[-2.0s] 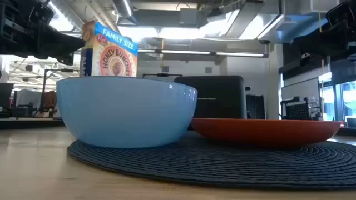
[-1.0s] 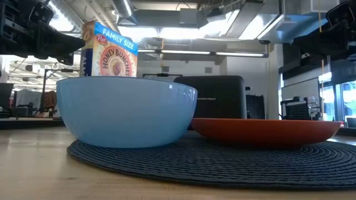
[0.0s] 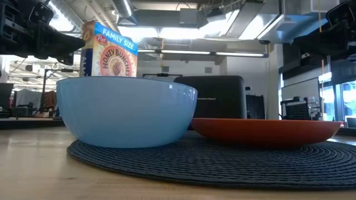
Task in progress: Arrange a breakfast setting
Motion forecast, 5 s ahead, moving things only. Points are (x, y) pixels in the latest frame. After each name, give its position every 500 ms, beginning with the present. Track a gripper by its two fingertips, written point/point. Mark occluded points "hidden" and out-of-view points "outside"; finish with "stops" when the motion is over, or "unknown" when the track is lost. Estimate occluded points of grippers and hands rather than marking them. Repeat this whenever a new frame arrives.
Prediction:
robot's left gripper: (84, 43)/(84, 43) (84, 43)/(84, 43) (84, 43)/(84, 43) (85, 36)/(85, 36) (93, 41)/(93, 41) (93, 45)/(93, 44) (91, 55)/(93, 52) (75, 63)/(79, 60) (70, 86)/(83, 83) (75, 79)/(91, 78) (79, 82)/(95, 83)
robot's right gripper: (297, 41)/(297, 41) (297, 41)/(297, 41) (297, 41)/(297, 41) (295, 30)/(295, 30) (290, 31)/(290, 31) (281, 35)/(281, 41) (278, 50)/(284, 61) (278, 49)/(284, 61) (278, 48)/(282, 58) (275, 43)/(281, 51) (269, 45)/(276, 53)

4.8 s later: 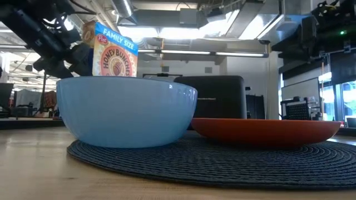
Honey Bunches of Oats cereal box: (109, 77) (109, 77) (112, 78) (115, 78) (116, 76) (116, 76) (115, 77) (113, 77) (111, 71) (114, 53) (125, 28)
robot's left gripper: (79, 83)/(94, 81) (82, 82)/(99, 83) (89, 87)/(101, 90) (94, 84)/(103, 86) (98, 66)/(107, 68) (96, 77)/(104, 79) (96, 82)/(106, 84) (98, 82)/(104, 83) (102, 60)/(106, 60) (102, 45)/(106, 45) (110, 11)/(111, 10)
robot's right gripper: (271, 48)/(278, 55) (267, 45)/(274, 52) (266, 47)/(273, 54) (260, 42)/(265, 51) (235, 41)/(241, 47) (218, 33)/(222, 39) (215, 38)/(219, 45) (215, 38)/(219, 45) (215, 37)/(219, 44) (213, 24)/(215, 34) outside/(210, 9)

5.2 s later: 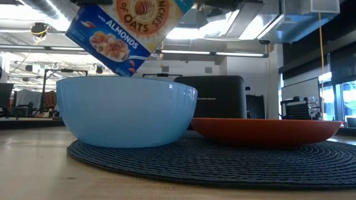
Honey Bunches of Oats cereal box: (130, 17) (134, 20) (138, 23) (142, 25) (146, 20) (148, 9) (151, 0) (152, 4) (155, 15) (157, 26) (158, 24)
robot's left gripper: (114, 5)/(114, 3) (122, 10)/(123, 9) (128, 10)/(129, 9) (130, 10)/(131, 10) (132, 4)/(132, 4) outside (131, 0)/outside outside (135, 1)/outside (143, 8)/(143, 7) (143, 4)/(143, 4)
robot's right gripper: outside/(204, 4) outside outside outside outside outside outside outside outside outside outside

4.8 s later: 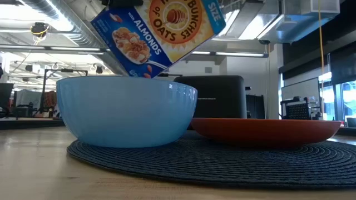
Honey Bunches of Oats cereal box: (159, 23) (157, 24) (157, 24) (159, 21) (160, 18) (162, 17) (158, 20) (141, 13) (75, 9) (58, 34) (82, 23)
light blue bowl: (127, 110) (127, 110) (127, 110) (127, 110) (127, 110) (127, 110) (127, 110) (127, 110) (127, 110) (125, 101) (125, 106)
robot's left gripper: (143, 3)/(143, 3) (143, 4)/(143, 4) (143, 4)/(143, 4) (143, 8)/(144, 7) (141, 15)/(142, 14) (141, 20)/(141, 20) (140, 23)/(140, 23) (118, 10)/(116, 9) outside (43, 21)/(34, 17) (58, 10)/(49, 7)
robot's right gripper: outside outside outside outside outside outside outside outside (228, 39)/(231, 41) (226, 34)/(229, 37) (227, 37)/(230, 41)

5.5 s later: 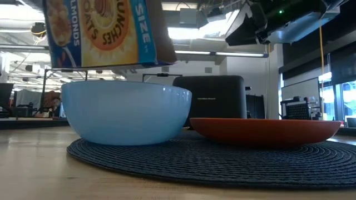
Honey Bunches of Oats cereal box: (106, 12) (103, 18) (104, 20) (95, 21) (86, 22) (92, 22) (100, 24) (82, 30) (79, 15) (93, 2) (107, 0)
robot's left gripper: outside (82, 1)/(76, 1) (81, 5)/(75, 6) outside/(78, 1) (89, 3)/(83, 5) outside/(77, 1) outside outside (50, 4)/(48, 4) outside outside
robot's right gripper: (225, 42)/(228, 45) (224, 44)/(227, 47) (224, 44)/(227, 47) (224, 44)/(228, 47) (224, 44)/(228, 47) (225, 44)/(228, 48) (225, 44)/(228, 48) (224, 44)/(227, 47) (222, 37)/(224, 43) (209, 13)/(209, 23) outside

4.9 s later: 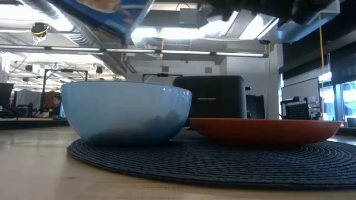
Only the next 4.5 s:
Honey Bunches of Oats cereal box: (105, 0) (116, 0) (118, 0) (127, 0) (131, 7) (130, 6) (122, 29) (105, 63) (100, 76) (99, 77)
robot's left gripper: outside outside outside outside outside outside (111, 4)/(111, 4) (97, 37)/(97, 37) (93, 52)/(95, 52) (87, 45)/(95, 46)
robot's right gripper: outside outside outside outside/(162, 2) (164, 15)/(164, 16) (165, 14)/(164, 17) outside/(178, 4) (185, 2)/(184, 11) outside/(185, 6) (186, 5)/(188, 14)

